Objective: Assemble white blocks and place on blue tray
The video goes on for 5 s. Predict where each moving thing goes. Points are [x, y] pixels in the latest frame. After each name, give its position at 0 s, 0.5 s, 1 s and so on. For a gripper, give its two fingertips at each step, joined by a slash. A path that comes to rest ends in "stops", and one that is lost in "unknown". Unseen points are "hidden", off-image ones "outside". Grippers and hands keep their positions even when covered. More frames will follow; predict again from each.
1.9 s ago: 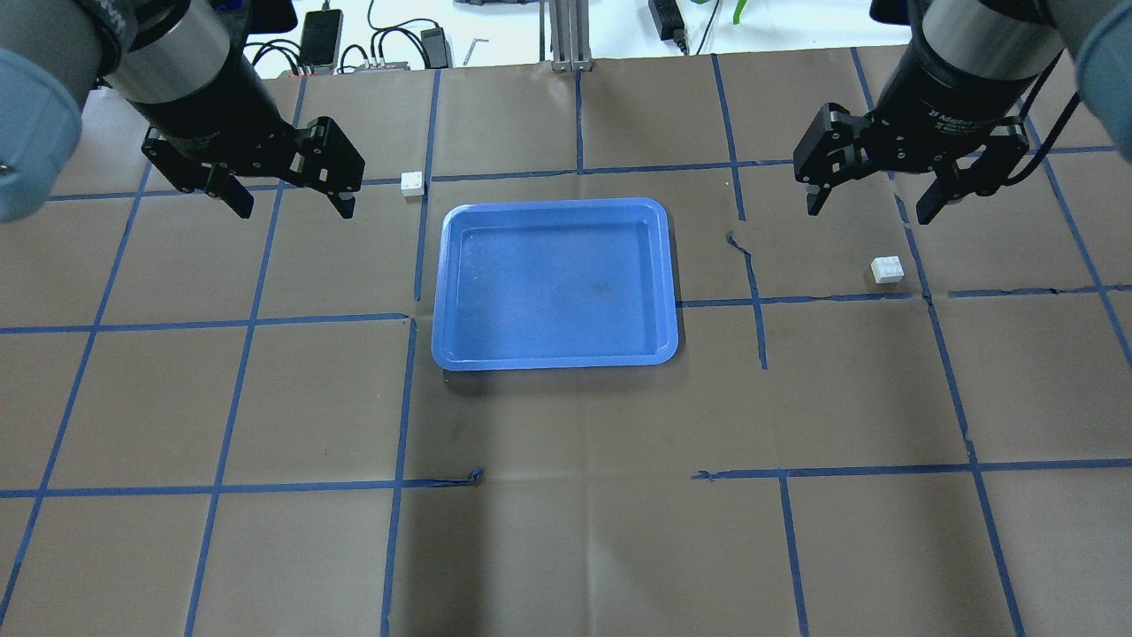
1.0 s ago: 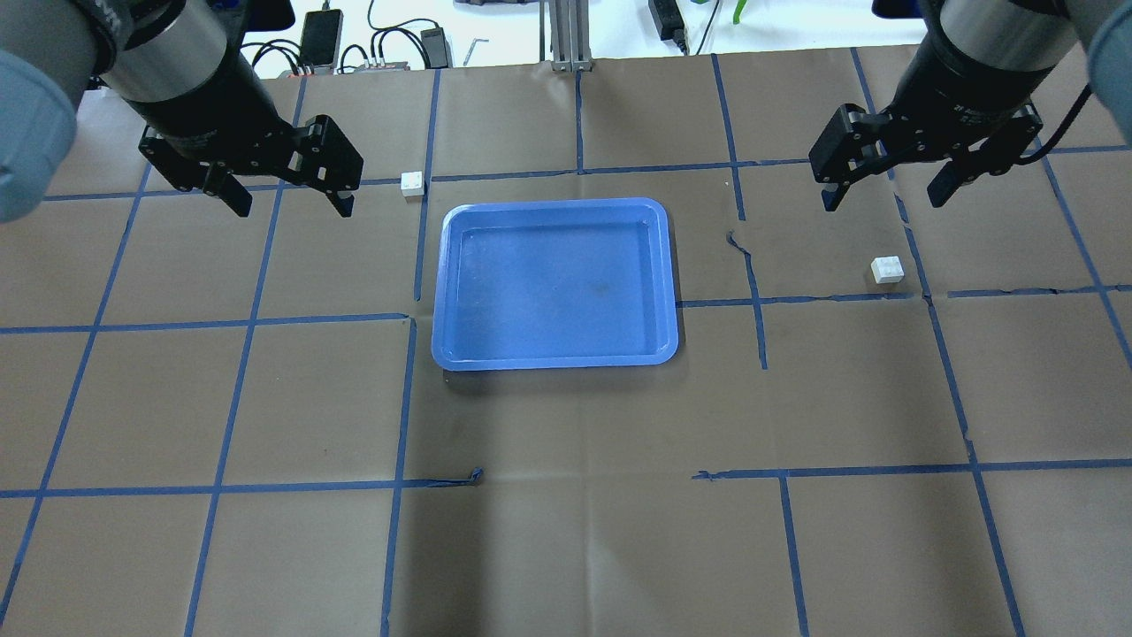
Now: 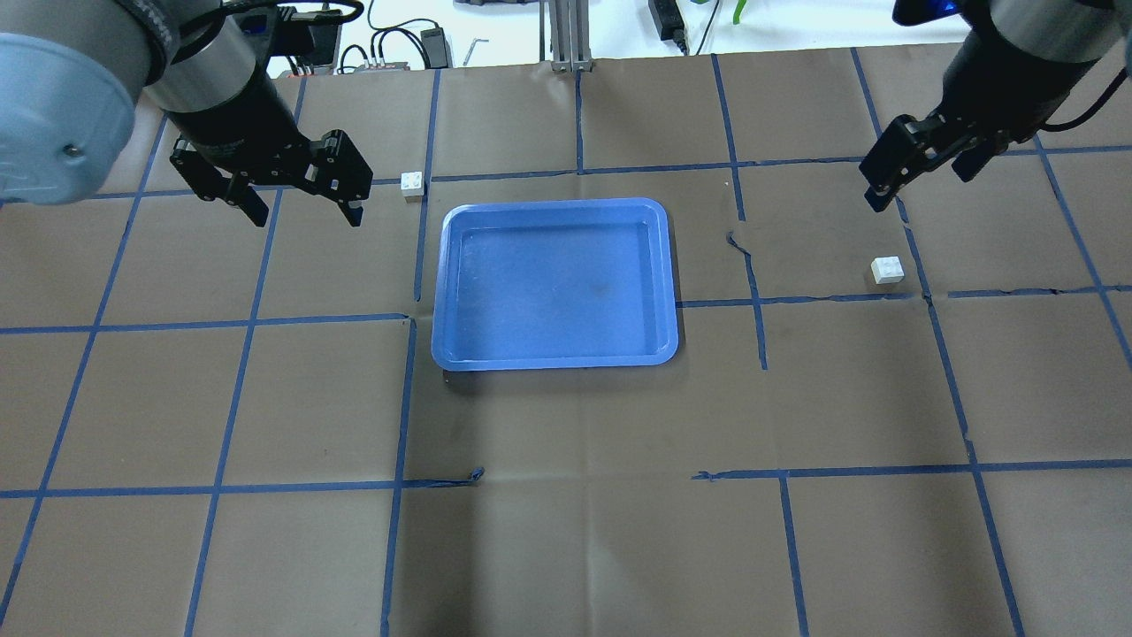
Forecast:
white block: [412, 184] [412, 184] [412, 184] [412, 184] [412, 184] [409, 184] [396, 183] [398, 195] [426, 232] hidden [538, 288]
white block: [886, 269] [886, 269] [886, 269] [886, 269] [886, 269] [886, 269] [886, 269] [886, 269] [886, 269] [889, 264] [902, 241]
robot's left gripper: [270, 218]/[355, 217] [317, 197]/[389, 196] [360, 192]/[420, 192] [378, 184]/[433, 183] [385, 184]/[438, 182] [397, 186]/[428, 185] [385, 178]/[406, 177] [387, 204]/[409, 207] [440, 233]/[457, 245] [506, 258]/[513, 278] [539, 276]/[541, 298]
robot's right gripper: [875, 204]/[955, 176] [949, 213]/[980, 155] [1032, 201]/[1022, 134] [1005, 210]/[988, 147] [960, 236]/[942, 177] [919, 263]/[902, 210] [909, 278]/[889, 226] [903, 290]/[883, 239] [896, 287]/[882, 250] [892, 276]/[885, 256] [907, 252]/[900, 231]

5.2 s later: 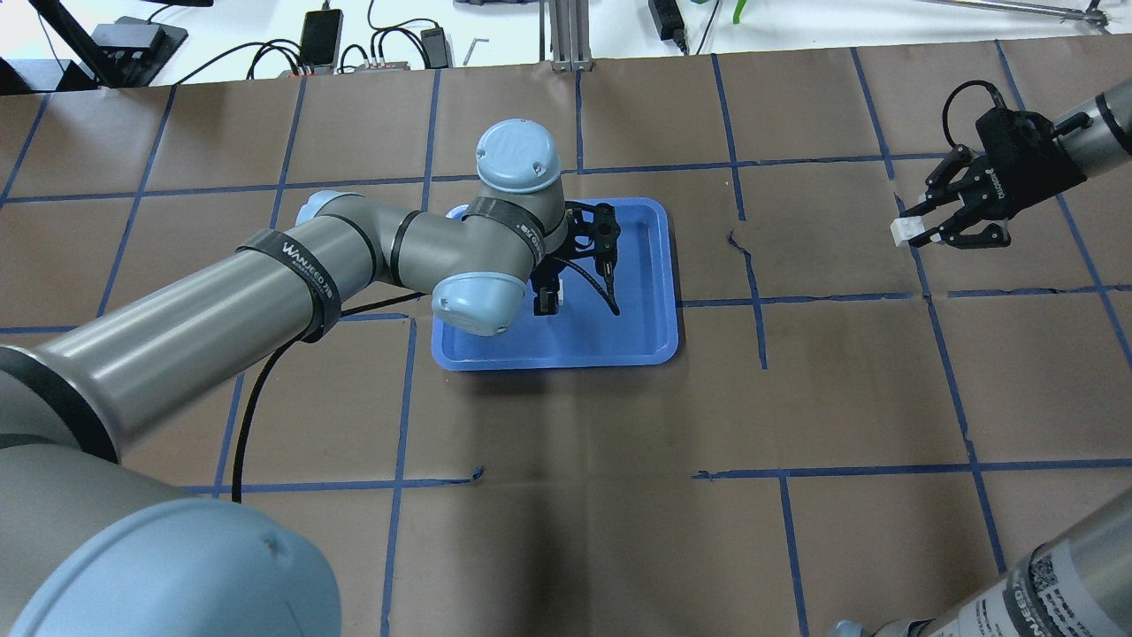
white block: [907, 230] [892, 238] [872, 237] [836, 229] [772, 215] [683, 223] [619, 250] [591, 278] [581, 290] stops
robot's left gripper: [549, 283]/[550, 305] [553, 292]/[553, 313] [549, 277]/[550, 321] [513, 246]/[516, 303] [446, 234]/[452, 297] [391, 218]/[399, 288] [335, 222]/[362, 289] [303, 227]/[368, 271] [282, 236]/[370, 251] [270, 230]/[363, 234] [258, 241]/[354, 237]
robot's right gripper: [909, 244]/[902, 222] [891, 251]/[885, 229] [879, 252]/[873, 230] [841, 241]/[836, 219] [773, 228]/[769, 206] [678, 226]/[678, 204] [614, 263]/[616, 242] [589, 290]/[590, 269] [578, 302]/[579, 281] stops

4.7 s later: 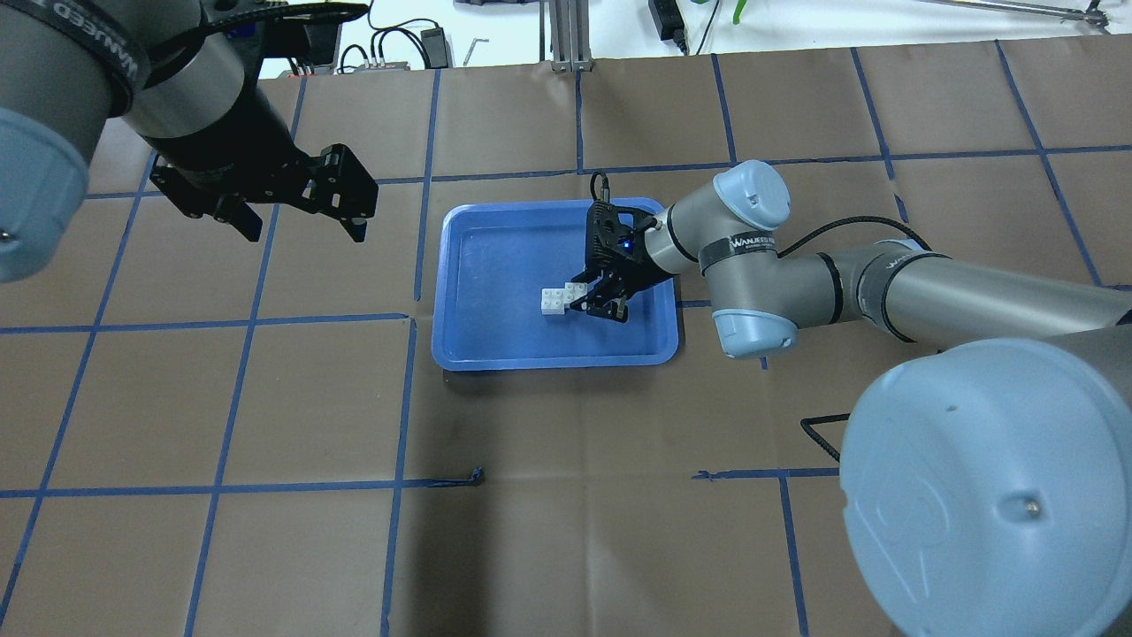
robot's right gripper: [576, 305]/[577, 285] [577, 309]/[578, 289] [576, 310]/[577, 290] [575, 311]/[576, 290] [575, 313]/[576, 291] [575, 314]/[577, 291] [575, 314]/[577, 290] [577, 319]/[580, 272] [594, 289]/[608, 238] [675, 271]/[702, 226] [759, 210]/[819, 181]

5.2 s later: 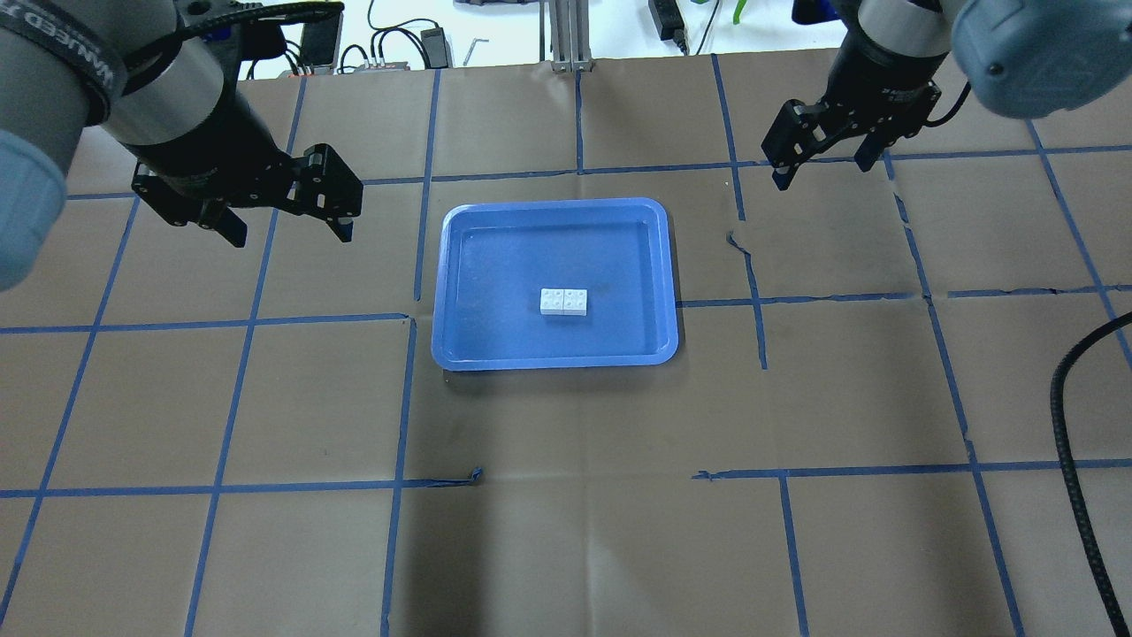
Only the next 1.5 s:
robot's right gripper: [780, 184]/[856, 168] [781, 167]/[876, 171] stops

